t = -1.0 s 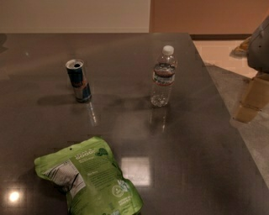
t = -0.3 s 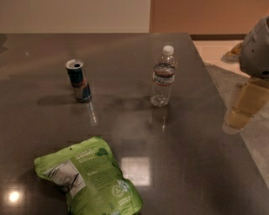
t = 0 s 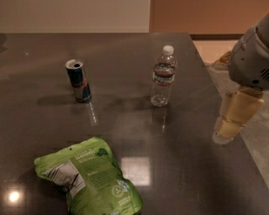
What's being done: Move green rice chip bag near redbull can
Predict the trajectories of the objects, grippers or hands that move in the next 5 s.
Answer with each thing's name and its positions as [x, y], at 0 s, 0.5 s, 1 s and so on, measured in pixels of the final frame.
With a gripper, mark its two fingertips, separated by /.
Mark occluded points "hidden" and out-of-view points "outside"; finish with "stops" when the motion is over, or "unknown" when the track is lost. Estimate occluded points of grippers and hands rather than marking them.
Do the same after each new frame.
green rice chip bag: [92, 182] [92, 182] [92, 182] [92, 182] [92, 182] [89, 183] [87, 184] [86, 178] [87, 158] [91, 133] [96, 119]
robot gripper: [220, 141]/[211, 67] [185, 175]/[182, 93] [155, 194]/[155, 115] [127, 204]/[131, 136] [100, 213]/[106, 157] [97, 213]/[102, 175] [94, 213]/[98, 193] [92, 206]/[95, 195] [92, 179]/[95, 168] [95, 152]/[99, 143] [100, 136]/[103, 128]

